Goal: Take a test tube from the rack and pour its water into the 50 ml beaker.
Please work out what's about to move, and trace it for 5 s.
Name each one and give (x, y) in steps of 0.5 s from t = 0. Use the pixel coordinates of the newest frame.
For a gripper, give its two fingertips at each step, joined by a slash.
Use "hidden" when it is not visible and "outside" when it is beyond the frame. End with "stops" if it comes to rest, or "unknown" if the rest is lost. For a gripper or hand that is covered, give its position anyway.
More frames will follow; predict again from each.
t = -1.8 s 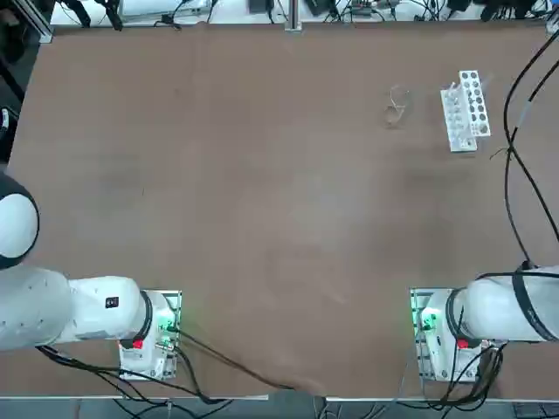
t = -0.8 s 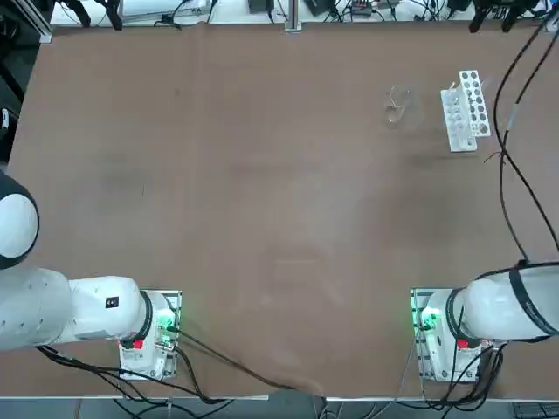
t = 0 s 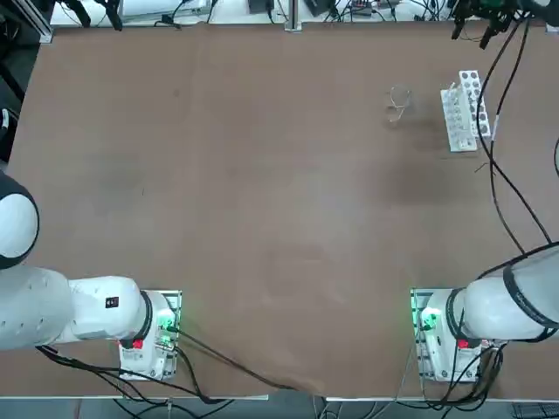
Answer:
right gripper: (454, 38)/(482, 49) (451, 47)/(475, 61) (454, 55)/(474, 71) (462, 65)/(479, 81) (470, 74)/(483, 91) (475, 81)/(486, 98) (477, 84)/(487, 100) (478, 84)/(488, 100) (479, 85)/(488, 100) (481, 89)/(486, 96) (482, 91)/(486, 95)

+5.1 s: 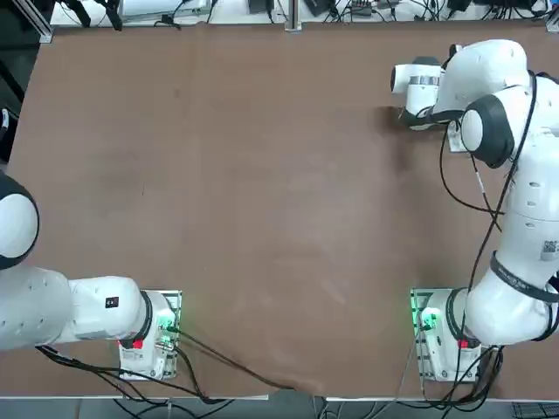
clear glass test tube: hidden hidden hidden hidden hidden hidden (425, 66) (402, 72) (384, 77) (375, 89) (375, 94)
right gripper: (482, 91)/(486, 95) (482, 91)/(486, 95) (482, 86)/(486, 90) (481, 66)/(485, 71) (467, 62)/(471, 67) (453, 58)/(457, 63) (439, 54)/(443, 58) (416, 64)/(418, 68) (395, 76)/(397, 80) (386, 89)/(388, 93) (387, 94)/(389, 99)

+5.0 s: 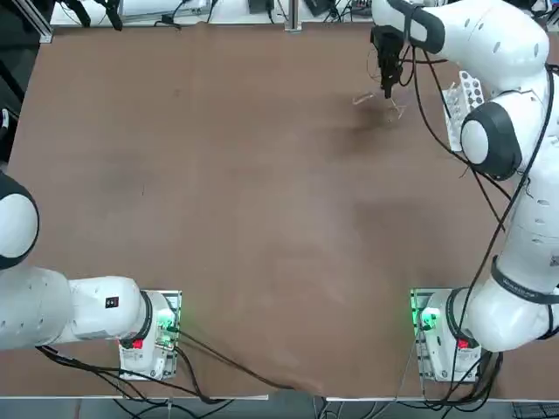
clear glass test tube: (375, 94) (377, 98) (380, 100) (382, 101) (385, 102) (389, 103) (390, 101) (398, 93) (429, 73) (450, 59) hidden
right gripper: (387, 94)/(389, 99) (387, 99)/(390, 103) (389, 103)/(392, 106) (391, 104)/(394, 107) (392, 105)/(396, 108) (395, 107)/(398, 109) (396, 104)/(399, 107) (405, 93)/(408, 96) (434, 70)/(437, 73) (458, 50)/(461, 54) (477, 44)/(480, 49)

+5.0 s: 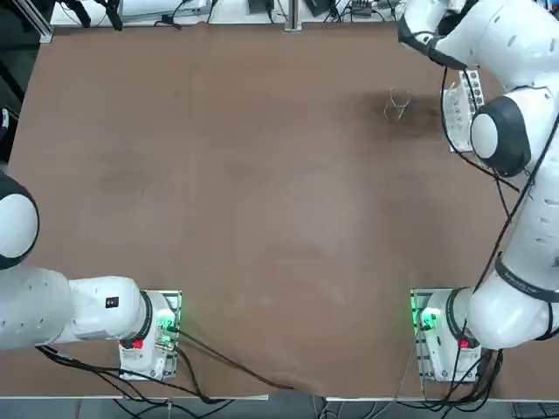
right gripper: (477, 44)/(480, 49) (487, 49)/(491, 53) (487, 53)/(491, 58) (486, 58)/(489, 63) (485, 62)/(488, 66) (484, 65)/(488, 69) (483, 68)/(486, 72) (481, 74)/(484, 79) (478, 81)/(482, 85) (477, 84)/(481, 88) (474, 80)/(483, 93)

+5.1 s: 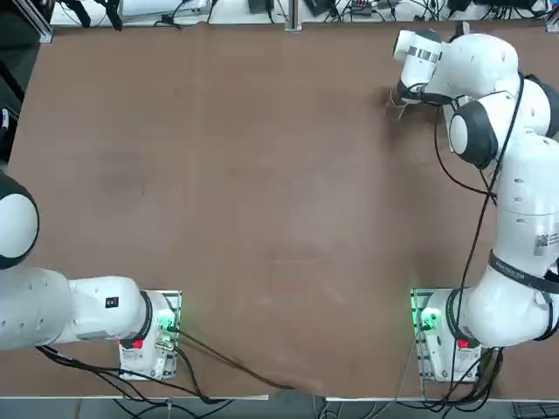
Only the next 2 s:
right gripper: (473, 79)/(484, 94) (467, 57)/(480, 73) (468, 29)/(486, 44) (476, 10)/(501, 22) (471, 14)/(502, 18)

